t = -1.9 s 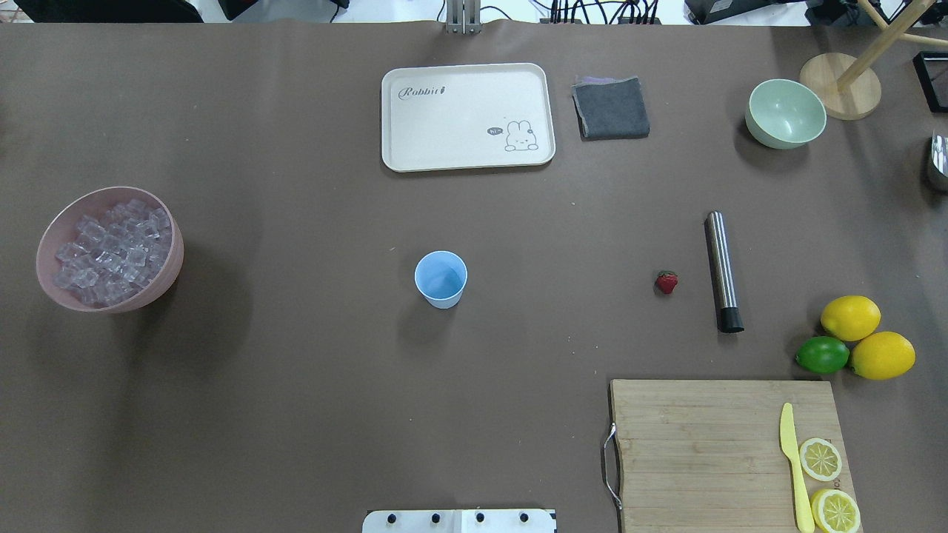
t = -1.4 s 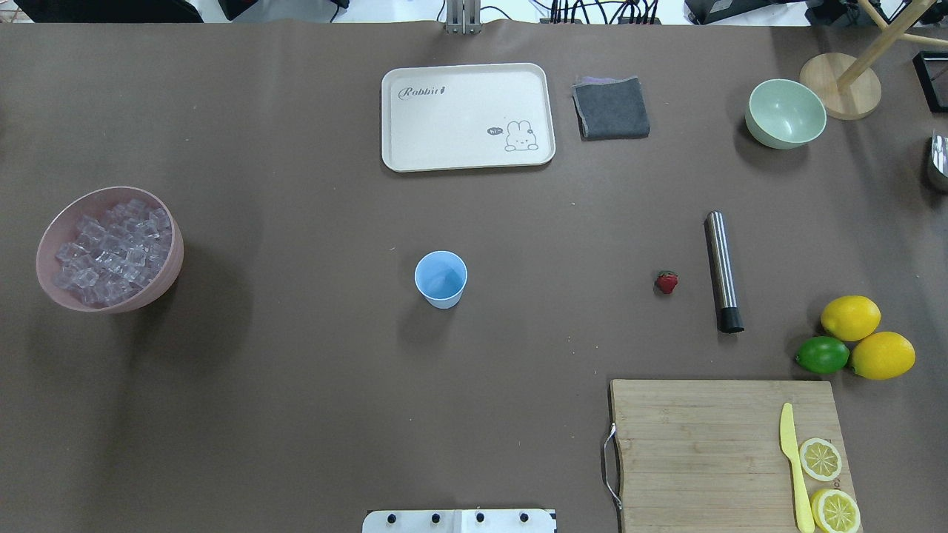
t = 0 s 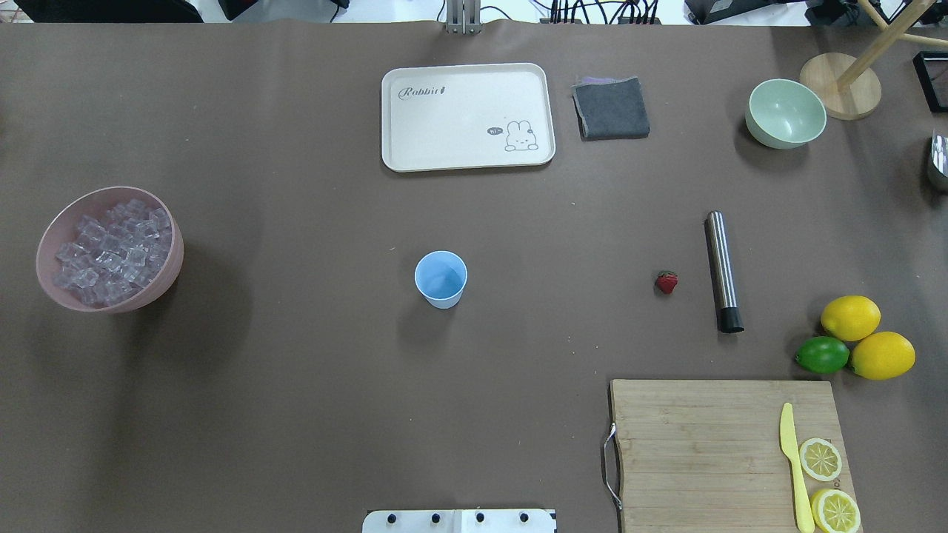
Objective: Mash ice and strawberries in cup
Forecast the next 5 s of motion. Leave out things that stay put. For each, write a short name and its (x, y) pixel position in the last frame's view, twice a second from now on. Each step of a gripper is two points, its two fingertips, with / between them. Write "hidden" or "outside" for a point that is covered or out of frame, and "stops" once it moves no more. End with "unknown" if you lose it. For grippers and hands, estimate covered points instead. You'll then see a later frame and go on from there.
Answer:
robot's left gripper: outside outside outside outside outside/(25, 211) outside/(55, 208) (10, 225)/(70, 197) (45, 247)/(101, 213) (61, 264)/(113, 230) (57, 276)/(107, 243) (56, 287)/(103, 255)

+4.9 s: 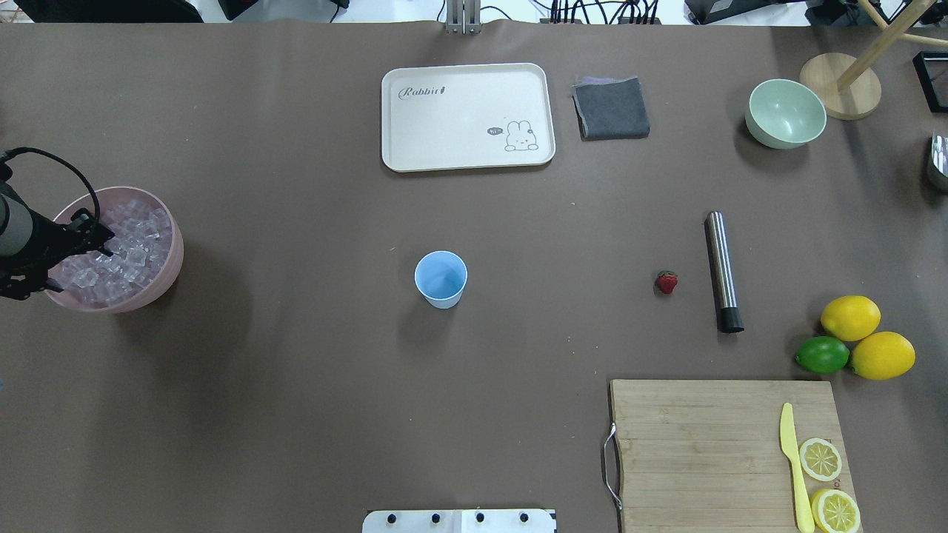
clear ice cube: (84, 277) (84, 277) (84, 277) (84, 277) (84, 278) (83, 278) (84, 275) (92, 254) (181, 203) (274, 209) (367, 222)
robot's left gripper: (59, 284)/(106, 252) (58, 290)/(103, 260) (61, 292)/(105, 264) (64, 291)/(103, 265) (63, 289)/(98, 267) (72, 285)/(92, 271) (71, 281)/(91, 268) (81, 262)/(102, 249) (169, 204)/(190, 191) (284, 209)/(305, 197) (385, 223)/(405, 214)
robot's right gripper: outside outside outside outside outside outside outside outside outside outside (942, 223)/outside

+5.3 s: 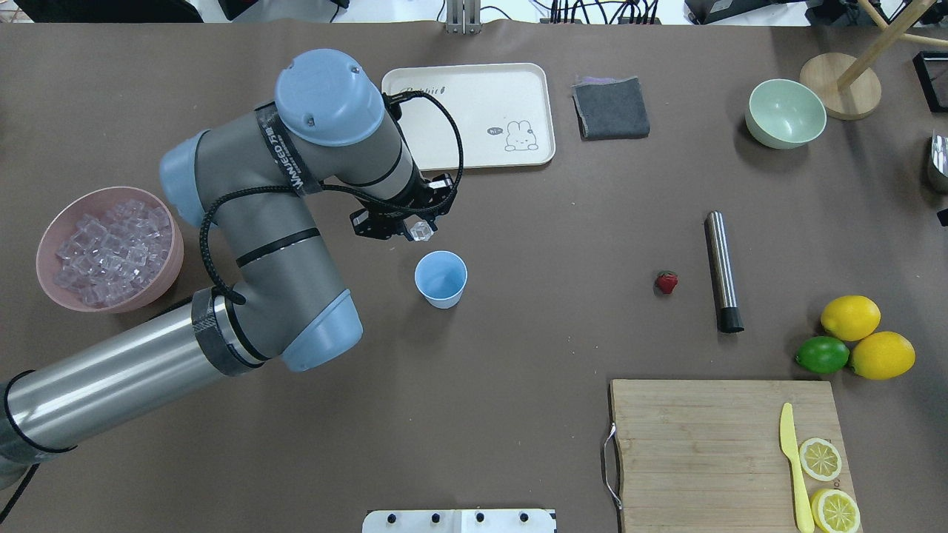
clear ice cube: (419, 230) (434, 254) (438, 282) stops
robot's left gripper: (411, 234)/(430, 226) (425, 257)/(445, 249) (422, 266)/(454, 255) (373, 244)/(425, 230) (252, 211)/(306, 217) (158, 225)/(209, 249) (101, 235)/(146, 273) (89, 242)/(130, 279) (99, 249)/(131, 277) (103, 251)/(133, 276) (112, 260)/(136, 279)
robot's right gripper: (942, 223)/outside (942, 224)/outside (943, 225)/outside (943, 225)/outside (934, 224)/outside (905, 213)/(947, 204) stops

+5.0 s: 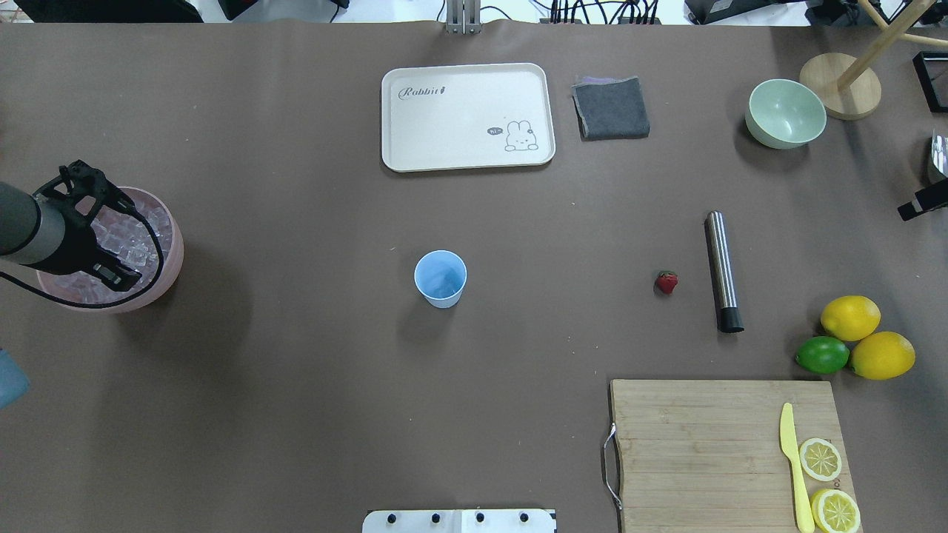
clear ice cube: (129, 275) (125, 278) (123, 277) (121, 268) (223, 258) (326, 249) (425, 240) (450, 255) (446, 274) (439, 282) (438, 281)
robot's left gripper: (112, 260)/(136, 279) (113, 263)/(135, 280) (119, 266)/(130, 275) (113, 256)/(125, 265) (176, 211)/(189, 218) (300, 224)/(315, 227) (393, 255)/(408, 256) (423, 268)/(439, 270) (419, 265)/(448, 268) (386, 240)/(446, 247) (294, 211)/(351, 228)
robot's right gripper: (902, 218)/(945, 210) (902, 218)/(945, 210) (898, 220)/(937, 214) (896, 219)/(935, 213) (895, 213)/(934, 207) (888, 191)/(930, 182) (876, 177)/(920, 169) stops

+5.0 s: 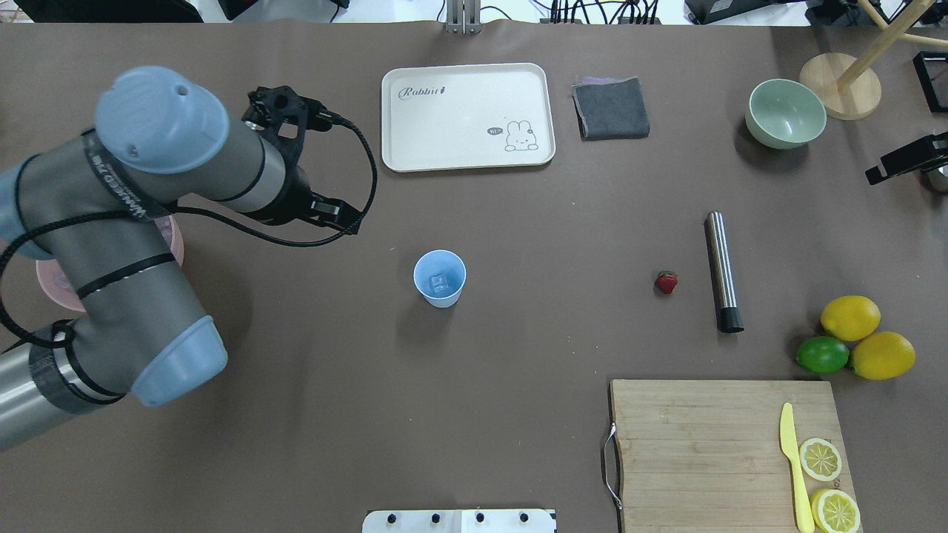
robot's left gripper: (293, 211)/(350, 228) (190, 211)/(248, 231) (115, 226)/(173, 248) (83, 250)/(140, 269) (80, 257)/(137, 273) (83, 260)/(140, 273) (83, 265)/(139, 278) (93, 274)/(145, 286) (96, 275)/(144, 286) (118, 282)/(133, 285) (130, 290)/(130, 290)

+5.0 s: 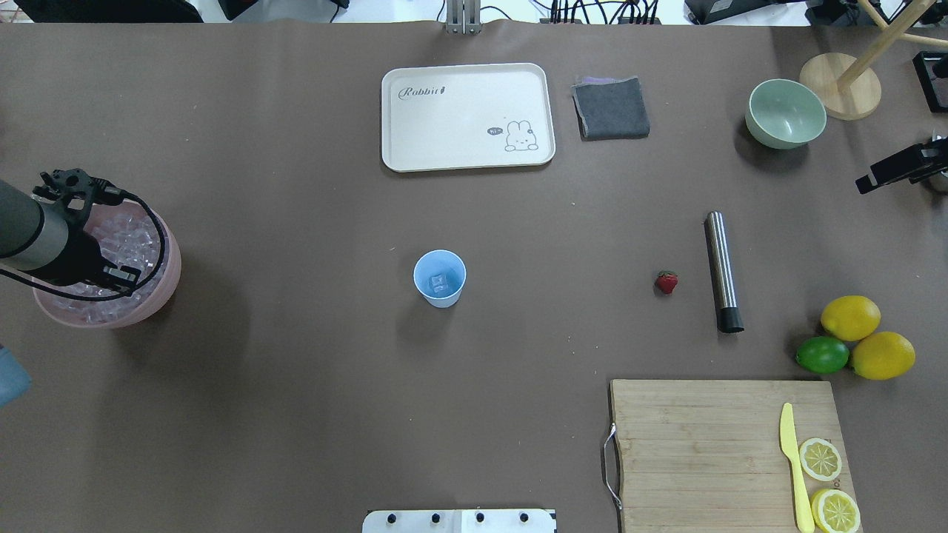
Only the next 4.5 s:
robot's left gripper: (130, 290)/(130, 290) (114, 270)/(117, 271) (93, 238)/(136, 261) (110, 249)/(150, 275) (115, 263)/(147, 284) stops

